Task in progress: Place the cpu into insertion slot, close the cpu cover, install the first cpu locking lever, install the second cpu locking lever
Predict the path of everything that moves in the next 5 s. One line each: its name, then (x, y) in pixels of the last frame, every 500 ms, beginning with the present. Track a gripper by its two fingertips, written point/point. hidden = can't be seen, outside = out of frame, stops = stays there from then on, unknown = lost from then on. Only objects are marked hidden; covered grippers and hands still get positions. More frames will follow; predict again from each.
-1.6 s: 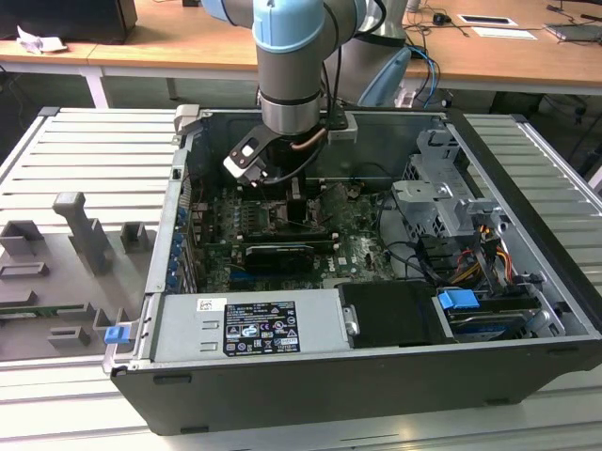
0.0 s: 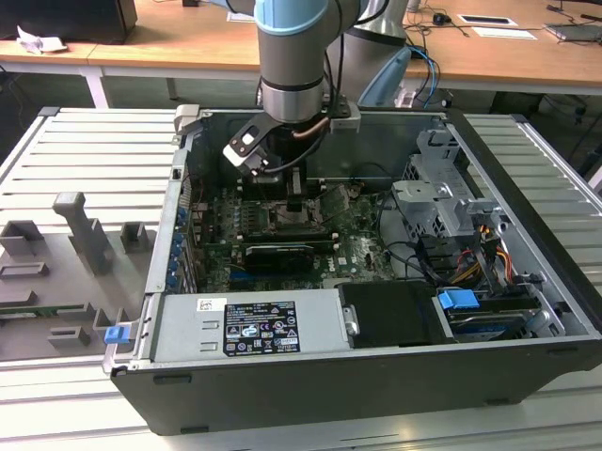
gripper: (295, 214)/(295, 214) (296, 213)/(296, 213) (300, 210)/(300, 210) (300, 203)/(300, 203) (301, 192)/(301, 192) (302, 191)/(302, 190) (310, 191)/(310, 190) (317, 191)/(317, 190) (325, 190)/(325, 190) (328, 190)/(328, 190) (338, 190)/(338, 189)

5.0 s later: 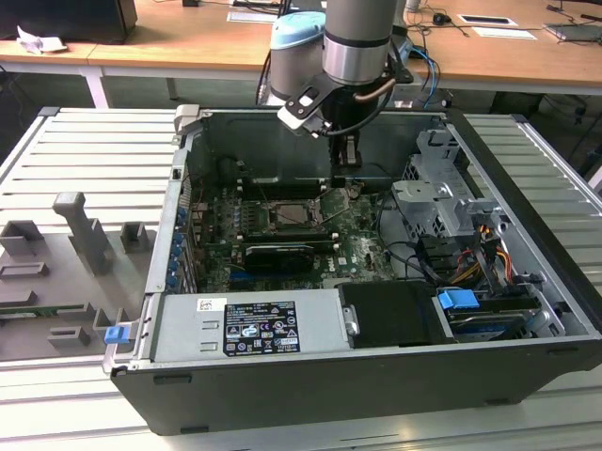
gripper: (338, 190)/(338, 189) (342, 190)/(342, 190) (346, 190)/(346, 190) (349, 190)/(349, 190) (354, 191)/(353, 190) (358, 193)/(357, 193) (360, 198)/(360, 197) (359, 199)/(359, 199) (354, 199)/(354, 199) stops

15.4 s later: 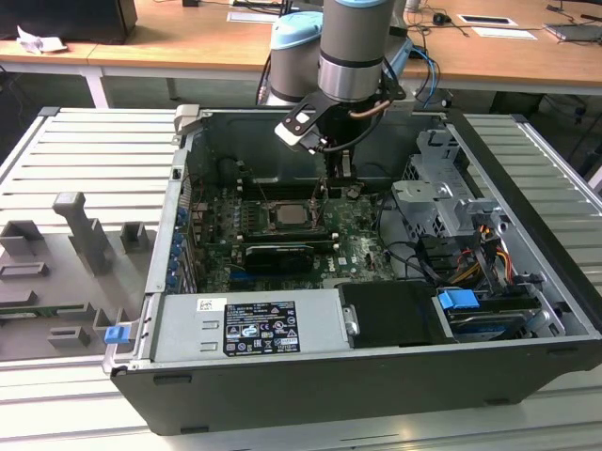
metal CPU socket cover: (319, 198) (318, 198) (318, 198) (317, 198) (316, 198) (311, 198) (293, 214) stops
gripper: (333, 200)/(333, 200) (333, 200)/(333, 200) (333, 200)/(332, 200) (331, 200)/(331, 200) (329, 200)/(329, 200) (325, 200)/(325, 200) (323, 200)/(323, 200) (321, 200)/(321, 200) (319, 200)/(319, 200) (317, 200)/(317, 200) (313, 201)/(313, 200)

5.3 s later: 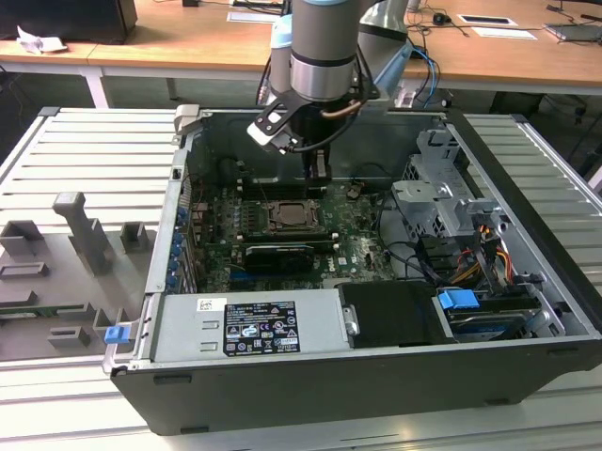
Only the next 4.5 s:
gripper: (312, 201)/(312, 200) (309, 201)/(309, 200) (305, 201)/(305, 201) (300, 201)/(300, 201) (296, 201)/(296, 201) (295, 199)/(294, 198) (295, 194)/(295, 194) (295, 187)/(295, 187) (296, 182)/(296, 182) (296, 177)/(296, 177)

